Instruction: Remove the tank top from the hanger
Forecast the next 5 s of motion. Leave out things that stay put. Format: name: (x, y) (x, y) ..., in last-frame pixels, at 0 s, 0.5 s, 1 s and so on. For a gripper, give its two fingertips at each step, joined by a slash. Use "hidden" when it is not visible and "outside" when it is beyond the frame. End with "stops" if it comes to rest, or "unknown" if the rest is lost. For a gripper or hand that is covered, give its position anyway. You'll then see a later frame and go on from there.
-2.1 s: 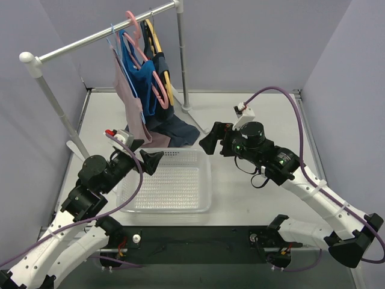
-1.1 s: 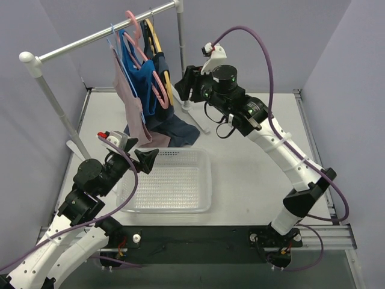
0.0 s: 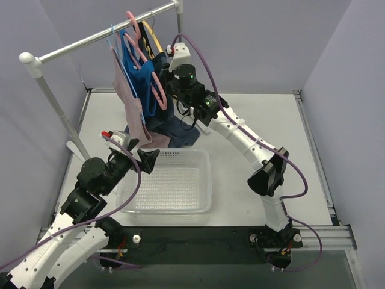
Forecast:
dark navy tank top: (164, 105) (164, 102) (163, 100) (166, 98) (174, 100) (188, 97) (205, 92) (211, 119) (203, 131) (202, 135) (201, 136)
yellow hanger: (159, 57) (155, 48) (155, 45) (168, 50) (191, 65) (210, 62) (227, 58) (224, 96) (207, 115) (204, 119) (202, 120)
bright blue tank top: (140, 77) (141, 77) (140, 78) (139, 78) (139, 79) (146, 85) (156, 95) (158, 93) (156, 93) stops
pink plastic hanger: (145, 66) (146, 65) (144, 66) (142, 66) (142, 67) (142, 68) (139, 69) stops
mauve tank top: (136, 110) (136, 110) (136, 110) (137, 110) (137, 110) (139, 111) (141, 113) stops
robot's left gripper: (139, 139)/(159, 149) (138, 138)/(159, 149) (138, 139)/(159, 149) (138, 139)/(159, 149) (138, 139)/(159, 149) (140, 139)/(160, 149) (137, 129)/(159, 140) (150, 84)/(169, 102) (195, 85)/(211, 104) (195, 79)/(211, 94) (200, 87)/(206, 92)
robot's right gripper: (163, 77)/(167, 76) (164, 70)/(165, 70) (166, 68)/(168, 68) (183, 75)/(184, 74) (205, 92)/(207, 92) (221, 94)/(223, 93) (240, 90)/(242, 89) (241, 125)/(242, 124) (224, 138)/(225, 137) (220, 142)/(221, 140) (219, 143)/(220, 142)

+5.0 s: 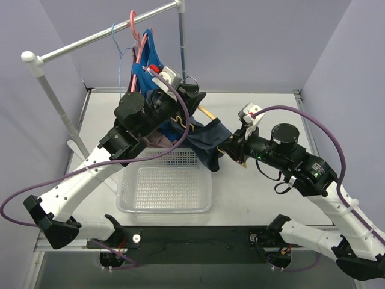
dark navy tank top: (201, 135) (200, 135) (196, 132) (193, 130) (192, 129) (196, 131) (198, 132) (199, 135) (195, 136) (190, 136) (212, 127)
yellow hanger: (202, 120) (199, 118) (191, 114) (184, 111) (180, 109) (184, 108) (185, 109) (184, 108) (183, 114) (183, 134) (160, 173)
robot's left gripper: (199, 85)/(206, 92) (198, 90)/(199, 90) (188, 82)/(190, 82) (188, 81)/(189, 82) (179, 79)/(180, 80) (174, 79)/(175, 80) (173, 80)/(175, 81) (172, 79)/(174, 80) (166, 80)/(167, 80) (171, 94)/(172, 94) (153, 126)/(152, 127)
robot's right gripper: (219, 143)/(220, 142) (219, 140)/(229, 133) (236, 124)/(246, 122) (209, 119)/(219, 119) (214, 111)/(214, 111) (238, 118)/(239, 118) (255, 120)/(256, 120) (257, 128)/(257, 128) (254, 129)/(254, 129) (234, 118)/(234, 118) (242, 88)/(242, 88)

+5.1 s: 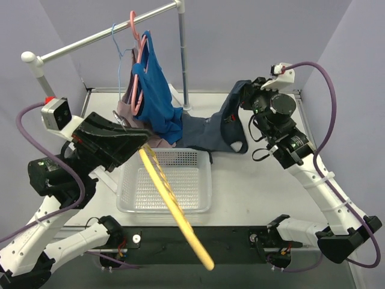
dark navy tank top: (215, 125) (218, 107) (252, 111) (200, 122) (180, 164) (177, 180) stops
yellow hanger: (156, 179) (146, 189) (142, 198) (138, 203) (136, 204) (136, 202) (135, 198) (137, 193) (138, 190) (143, 188) (157, 182)
robot's left gripper: (148, 134)/(147, 136) (137, 156)/(138, 157) (143, 171)/(144, 173) (138, 179)/(139, 181) (133, 183)/(133, 184) (133, 181)/(133, 182) (133, 176)/(134, 178) (136, 170)/(137, 171) (140, 167)/(141, 168) (142, 164)/(143, 165) (132, 155)/(149, 169)
robot's right gripper: (242, 83)/(242, 83) (251, 38)/(251, 38) outside outside (182, 130)/(182, 129) (168, 163)/(168, 163) (163, 175)/(176, 172) (183, 164)/(195, 155) (181, 196)/(186, 185) (181, 198)/(181, 196) (193, 195)/(194, 193)

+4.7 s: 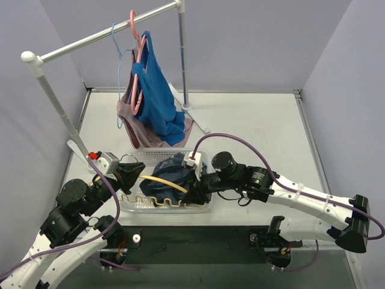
yellow hanger: (145, 188) (168, 177) (195, 151) (201, 117) (186, 78) (175, 51) (170, 48) (167, 48) (165, 48) (166, 52) (166, 54)
robot's left gripper: (144, 163)/(145, 164) (128, 154)/(147, 170) (127, 149)/(148, 162) (128, 152)/(149, 164) (126, 152)/(148, 165) (125, 152)/(146, 165) (125, 153)/(146, 165) (124, 152)/(146, 165) (123, 152)/(145, 165) (122, 152)/(143, 164) (120, 152)/(142, 164)
robot's right gripper: (183, 199)/(183, 198) (208, 194)/(208, 192) (240, 166)/(241, 164) (221, 122)/(223, 121) (213, 90)/(214, 88) (195, 62)/(196, 61) (190, 59)/(192, 58) (189, 70)/(195, 66) (182, 84)/(198, 78) (135, 99)/(156, 91) (123, 97)/(143, 91)

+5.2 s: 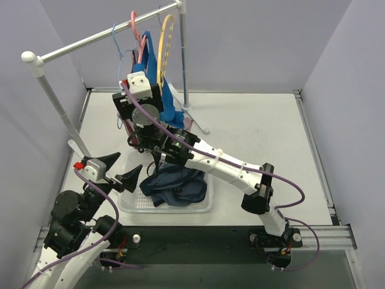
yellow hanger: (165, 53) (162, 55) (166, 55) (165, 48) (167, 49) (166, 48) (165, 52) (168, 51) (175, 47) stops
bright blue tank top: (157, 94) (157, 94) (156, 96) (163, 95) (162, 95) (167, 95) (168, 95) (170, 94) (177, 92) (181, 93) (184, 98)
pink plastic hanger: (138, 69) (143, 68) (144, 67) (158, 61) (155, 63) (161, 59) (162, 58) (166, 56) (177, 52) (182, 55) (180, 66)
robot's left gripper: (120, 153)/(142, 165) (121, 153)/(143, 165) (121, 153)/(143, 165) (120, 152)/(142, 164) (121, 152)/(143, 164) (121, 152)/(143, 164) (123, 152)/(144, 164) (123, 152)/(144, 163) (124, 151)/(145, 163) (124, 147)/(146, 158) (117, 132)/(139, 142)
robot's right gripper: (127, 95)/(146, 91) (146, 97)/(153, 95) (154, 90)/(155, 90) (169, 81)/(170, 80) (166, 80)/(167, 80) (175, 73)/(176, 73) (176, 72)/(177, 72) (180, 69)/(181, 69) (189, 63)/(190, 62) (200, 61)/(201, 61) (203, 69)/(204, 68)

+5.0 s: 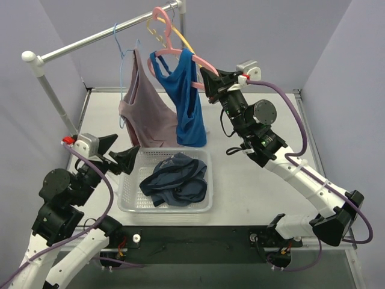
bright blue tank top: (185, 96) (179, 110) (180, 123) (174, 132) (173, 132) (170, 132) (171, 132) (170, 138) (170, 139) (176, 138) (181, 136)
pink plastic hanger: (180, 64) (180, 86) (179, 104) (173, 115) (176, 115) (171, 116) (166, 119) (167, 126) (163, 130) (157, 141) (154, 145)
robot's left gripper: (117, 135)/(140, 145) (128, 103)/(147, 109) (144, 88)/(159, 93) (157, 82)/(167, 85) (164, 87)/(166, 87) (159, 85)/(161, 86) (162, 93)/(164, 95) (162, 103)/(164, 105) (163, 107)/(165, 108) (154, 119)/(156, 121) (146, 127)/(148, 129)
robot's right gripper: (203, 67)/(204, 67) (210, 88)/(211, 87) (214, 106)/(214, 106) (210, 117)/(211, 116) (217, 125)/(225, 119) (237, 124)/(246, 119) (195, 125)/(206, 118) (188, 114)/(202, 105) (187, 111)/(197, 105) (199, 104)/(200, 103) (221, 95)/(222, 95)

